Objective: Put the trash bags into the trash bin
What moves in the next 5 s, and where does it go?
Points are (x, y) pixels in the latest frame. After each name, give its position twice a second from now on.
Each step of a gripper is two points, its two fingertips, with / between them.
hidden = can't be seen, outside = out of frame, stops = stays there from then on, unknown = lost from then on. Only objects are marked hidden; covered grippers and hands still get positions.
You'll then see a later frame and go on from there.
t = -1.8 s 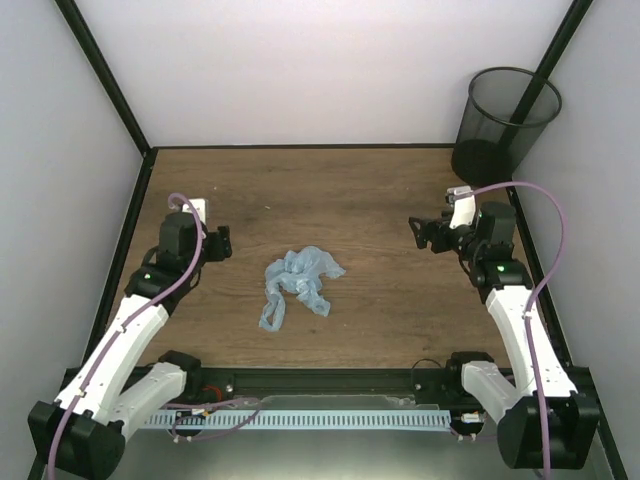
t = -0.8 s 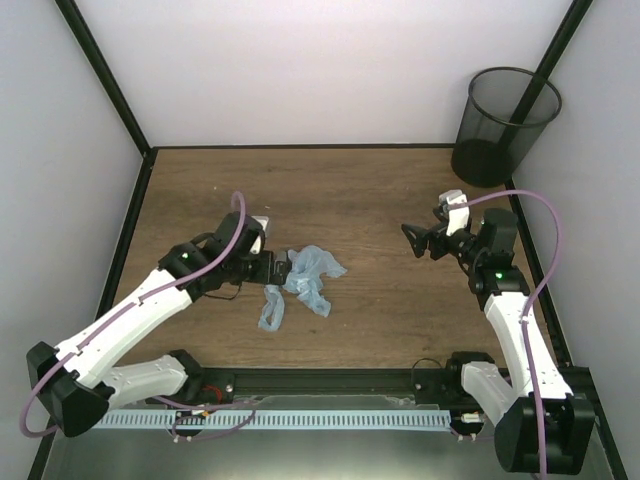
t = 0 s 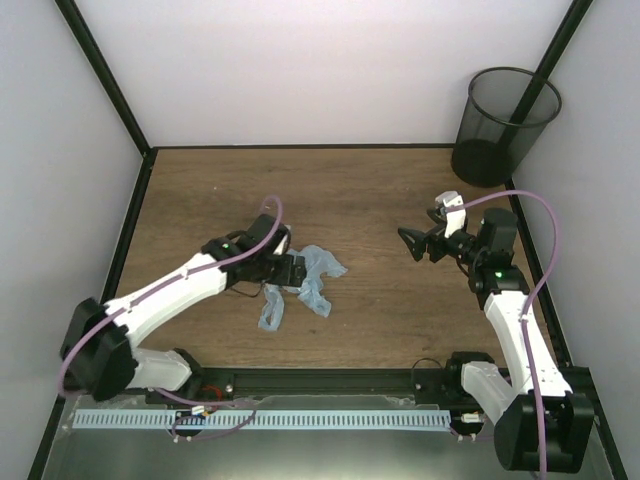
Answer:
light blue plastic bag: (300, 281) (360, 293) (360, 293) (360, 293) (364, 292) (381, 237) (373, 246) (357, 277) (355, 281) (355, 280) (354, 276)
robot's left gripper: (273, 271)/(307, 275) (332, 279)/(361, 292) (290, 278)/(312, 281) (304, 321)/(328, 326) (329, 320)/(343, 326) (365, 210)/(366, 211) (320, 332)/(321, 334) (308, 310)/(334, 338) (297, 325)/(325, 349) (310, 326)/(328, 339) (304, 278)/(305, 279)
robot's right gripper: (400, 230)/(428, 212) (399, 232)/(427, 214) (398, 234)/(426, 217) (398, 235)/(425, 218) (397, 235)/(425, 219) (405, 231)/(436, 218) (415, 222)/(449, 210) (404, 235)/(429, 217) (401, 237)/(416, 212) (377, 253)/(381, 248) (383, 263)/(383, 263)

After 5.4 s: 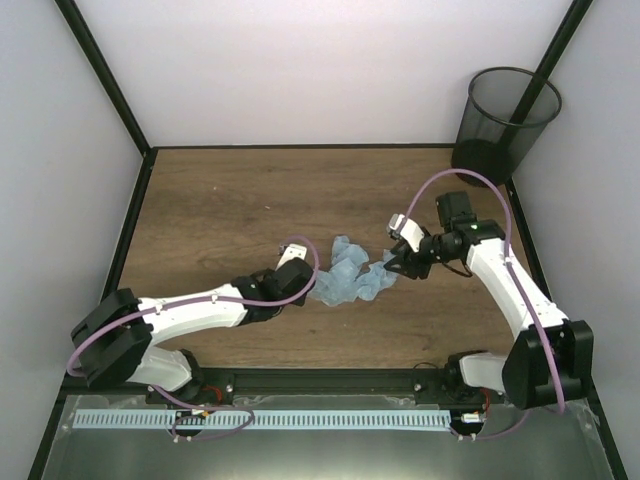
light blue plastic bag: (349, 275) (347, 274) (344, 275) (346, 273) (353, 225) (357, 182) (362, 193) (367, 227) (359, 167) (352, 194) (345, 222)
robot's left gripper: (295, 275)/(297, 276) (288, 275)/(290, 275) (284, 272)/(286, 272) (284, 270)/(286, 270) (283, 261)/(285, 261) (290, 142)/(292, 143) (297, 235)/(298, 235) (306, 219)/(307, 219) (271, 97)/(273, 98) (296, 280)/(298, 281) (293, 218)/(295, 218)
robot's right gripper: (386, 267)/(392, 253) (380, 270)/(382, 240) (388, 302)/(388, 279) (390, 283)/(394, 267) (394, 254)/(394, 254) (432, 121)/(432, 121) (407, 230)/(407, 230) (401, 200)/(401, 200) (443, 59)/(443, 59) (397, 265)/(397, 265) (396, 210)/(396, 210)

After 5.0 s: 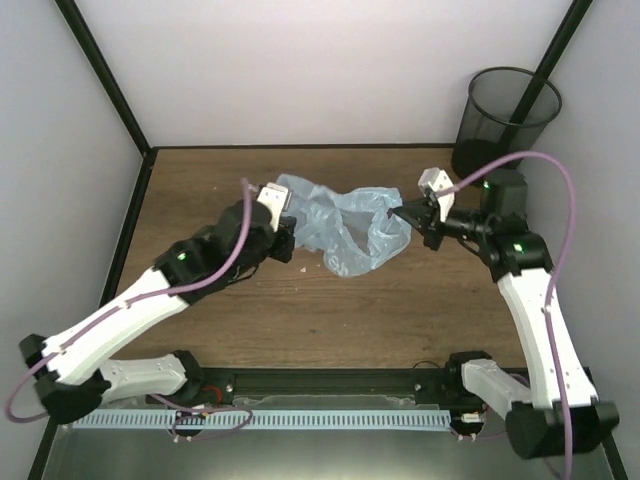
light blue plastic bag: (345, 224) (324, 126) (328, 148) (347, 200) (350, 174) (401, 105) (368, 209) (356, 198) (352, 164) (336, 158) (345, 199)
robot's left gripper: (293, 219)/(295, 220) (262, 89)/(264, 89) (284, 207)/(285, 208) (259, 191)/(260, 192) (284, 195)/(286, 195) (238, 121)/(240, 123) (304, 258)/(306, 259) (296, 208)/(298, 208) (301, 102)/(303, 103) (310, 210)/(311, 211) (311, 164)/(313, 165)
robot's right gripper: (395, 209)/(395, 209) (417, 58)/(417, 58) (407, 162)/(407, 162) (419, 208)/(419, 208) (401, 177)/(401, 177) (486, 205)/(486, 205) (410, 251)/(410, 251) (412, 198)/(412, 198) (443, 79)/(443, 79) (411, 192)/(411, 192) (437, 171)/(437, 171)

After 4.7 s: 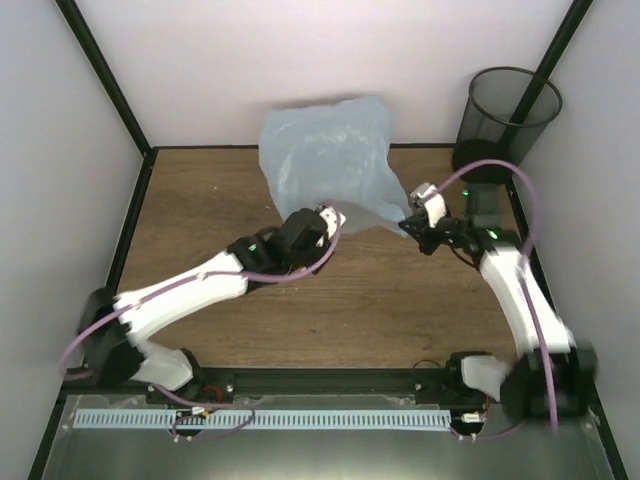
light blue plastic bag: (331, 165) (354, 220) (368, 189) (364, 89) (344, 135) (332, 216) (297, 207) (262, 199) (232, 198) (229, 207) (226, 216)
robot's left gripper: (324, 236)/(325, 237) (292, 113)/(294, 113) (291, 145)/(293, 145) (285, 79)/(287, 80) (321, 234)/(322, 235) (296, 251)/(297, 252) (277, 236)/(279, 236) (226, 182)/(228, 182) (239, 233)/(241, 233) (242, 238)/(244, 238) (240, 241)/(242, 242)
robot's right gripper: (400, 223)/(400, 223) (428, 110)/(428, 110) (406, 113)/(406, 113) (458, 93)/(458, 93) (387, 214)/(387, 214) (374, 241)/(375, 240) (372, 206)/(372, 206) (315, 153)/(315, 153) (324, 220)/(328, 214) (358, 199)/(369, 186) (417, 133)/(438, 121)

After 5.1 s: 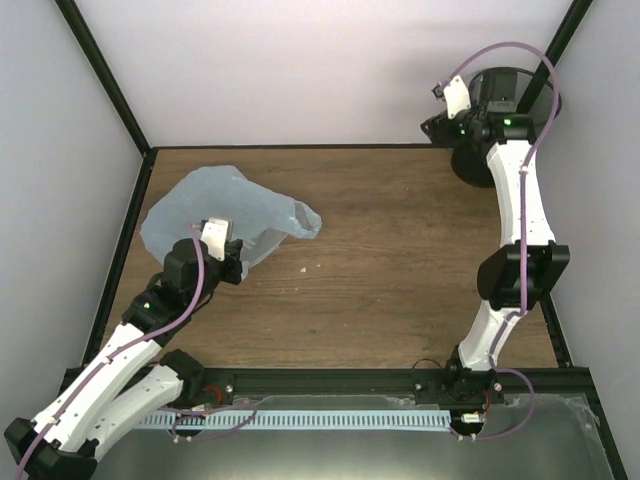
light blue plastic bag: (226, 217) (226, 217) (226, 217) (226, 217) (226, 217) (226, 217) (226, 217) (226, 218) (226, 218) (231, 228) (235, 238)
black mesh trash bin: (504, 125) (504, 125) (504, 125) (499, 128) (484, 138) (440, 156) (396, 179) (384, 198) (374, 214) stops
robot's left gripper: (240, 241)/(242, 242) (240, 241)/(241, 241) (239, 241)/(241, 241) (239, 241)/(242, 242) (240, 241)/(243, 242) (240, 241)/(243, 242) (240, 241)/(243, 242) (239, 241)/(242, 242) (239, 241)/(242, 242) (229, 229)/(231, 229) (203, 214)/(205, 214)
robot's right gripper: (421, 127)/(444, 115) (439, 119)/(469, 103) (451, 117)/(481, 102) (455, 126)/(476, 113) (447, 140)/(458, 131) (412, 157)/(414, 155) (359, 197)/(360, 195) (349, 230)/(349, 227) (343, 247)/(350, 223) (315, 256)/(319, 233) (304, 240)/(314, 216)

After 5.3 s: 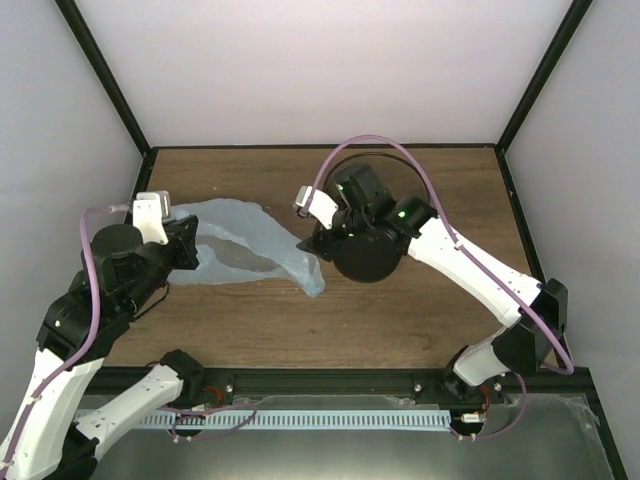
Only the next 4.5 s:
light blue plastic bag: (238, 245) (236, 251) (237, 251) (235, 250) (239, 251) (247, 227) (274, 168) (331, 120) (384, 130) (423, 173)
robot's left gripper: (195, 218)/(197, 218) (196, 219)/(198, 219) (202, 218)/(204, 218) (202, 220)/(204, 220) (197, 211)/(199, 211) (193, 174)/(195, 174) (217, 131)/(219, 131) (277, 119)/(278, 120) (336, 137)/(338, 138) (331, 147)/(332, 148)
robot's right gripper: (299, 247)/(311, 217) (313, 280)/(320, 250) (324, 323)/(327, 295) (308, 306)/(311, 290) (286, 240)/(286, 240) (251, 148)/(251, 148) (282, 54)/(282, 54) (369, 30)/(369, 30) (443, 33)/(443, 33) (433, 71)/(434, 70)

